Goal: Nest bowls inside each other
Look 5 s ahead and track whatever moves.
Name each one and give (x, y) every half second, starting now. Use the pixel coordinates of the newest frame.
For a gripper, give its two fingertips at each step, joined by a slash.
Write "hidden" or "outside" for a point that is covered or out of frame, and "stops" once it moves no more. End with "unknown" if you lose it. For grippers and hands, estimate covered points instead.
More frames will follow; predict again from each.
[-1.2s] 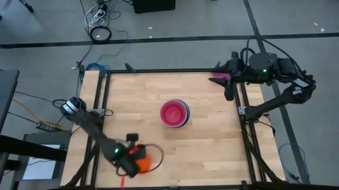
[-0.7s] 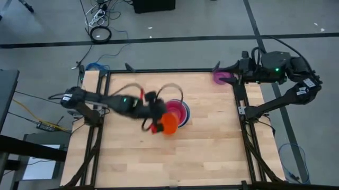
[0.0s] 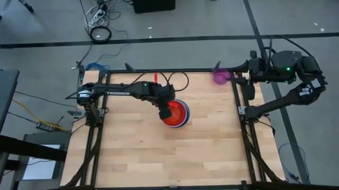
small purple bowl: (221, 77) (221, 77) (221, 77) (222, 77) (222, 77) (220, 77) (200, 84) (179, 102) (176, 111) (181, 111) (182, 111)
pink bowl: (173, 113) (173, 113) (173, 113) (173, 113) (173, 113) (173, 113) (173, 113) (174, 112) (178, 111) (182, 110) (183, 111)
pale gray bowl: (174, 113) (174, 113) (174, 113) (174, 113) (174, 113) (174, 113) (174, 113) (174, 113) (177, 113) (181, 112) (182, 112)
robot's left gripper: (167, 104)/(167, 105) (171, 84)/(173, 91) (145, 55)/(150, 63) (135, 58)/(139, 66) (133, 61)/(138, 69) (134, 64)/(138, 71) (129, 59)/(134, 66) (127, 57)/(132, 65) (128, 61)/(133, 68) (128, 61)/(133, 68) (130, 66)/(134, 73)
robot's right gripper: (227, 79)/(228, 71) (218, 86)/(220, 80) (212, 82)/(216, 79) (211, 84)/(214, 82) (214, 81)/(218, 80) (212, 84)/(214, 83) (196, 82)/(196, 82) (181, 115)/(181, 115) (180, 115)/(180, 114) (177, 122)/(177, 116) (180, 115)/(180, 110)

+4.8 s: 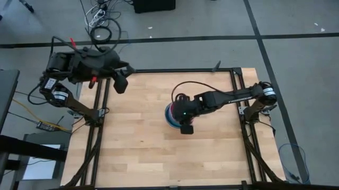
robot's left gripper: (129, 64)/(133, 71) (113, 62)/(116, 71) (98, 67)/(100, 75) (111, 84)/(113, 90) (131, 101)/(132, 108) (136, 108)/(136, 115) stops
robot's right gripper: (176, 122)/(176, 117) (204, 96)/(205, 90) (238, 87)/(238, 83) (224, 100)/(224, 96) (214, 105)/(214, 101) (210, 107)/(211, 102) (210, 104)/(211, 99) stops

